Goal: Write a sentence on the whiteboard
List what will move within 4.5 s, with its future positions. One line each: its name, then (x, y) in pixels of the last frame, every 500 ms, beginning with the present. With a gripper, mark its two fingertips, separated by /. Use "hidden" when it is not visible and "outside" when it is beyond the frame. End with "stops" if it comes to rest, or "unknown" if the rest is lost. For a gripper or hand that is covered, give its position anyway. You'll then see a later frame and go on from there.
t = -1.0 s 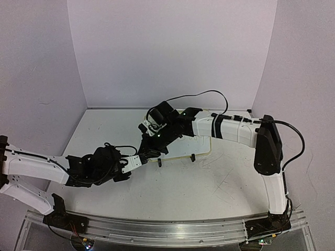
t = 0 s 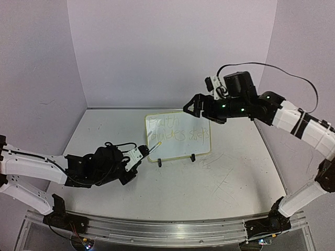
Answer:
white marker with yellow cap: (151, 151) (151, 151) (154, 151) (156, 150) (156, 148) (156, 146) (153, 153) (143, 175) (136, 187) (133, 189)
robot's left gripper: (137, 161)/(139, 163) (143, 168)/(145, 169) (145, 168)/(147, 170) (146, 163)/(147, 165) (140, 164)/(141, 166) (144, 157)/(145, 158) (145, 157)/(146, 158) (125, 163)/(125, 163) (121, 169)/(128, 168) (115, 113)/(135, 111)
robot's right gripper: (184, 110)/(202, 115) (180, 114)/(197, 115) (152, 145)/(160, 144) (150, 149)/(152, 148) (143, 155)/(144, 154) (147, 147)/(154, 147) (158, 130)/(174, 130) (194, 99)/(213, 100) (198, 107)/(218, 106) (218, 99)/(242, 96)

